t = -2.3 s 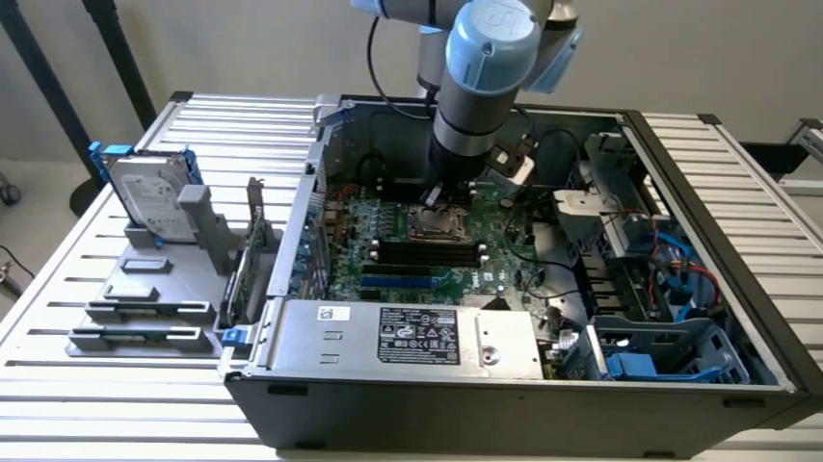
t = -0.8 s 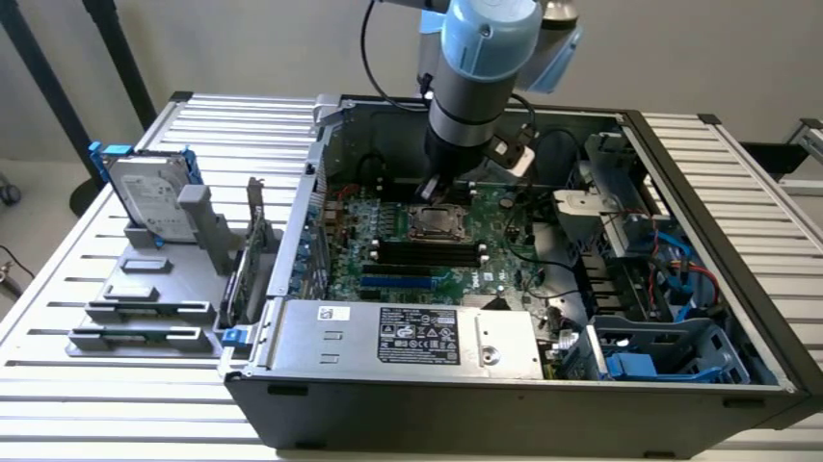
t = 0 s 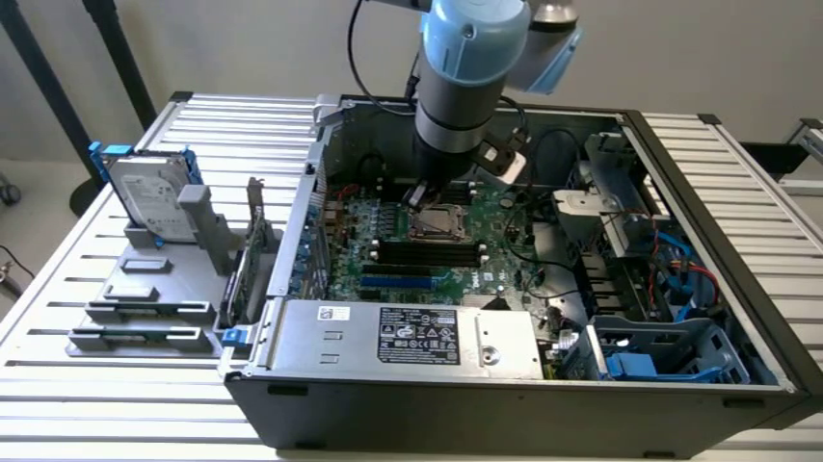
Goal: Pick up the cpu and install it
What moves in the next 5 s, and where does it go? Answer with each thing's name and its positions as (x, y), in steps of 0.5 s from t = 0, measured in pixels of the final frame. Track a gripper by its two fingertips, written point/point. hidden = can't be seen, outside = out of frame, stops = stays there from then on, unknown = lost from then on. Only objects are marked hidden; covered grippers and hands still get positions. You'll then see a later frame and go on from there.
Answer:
gripper: (431, 201)/(431, 201) (427, 204)/(427, 204) (423, 208)/(423, 207) (423, 210)/(423, 210) (422, 213)/(422, 213) (419, 214)/(419, 214) (416, 217)/(416, 217) (415, 222)/(415, 221) (414, 222)/(414, 222) stops

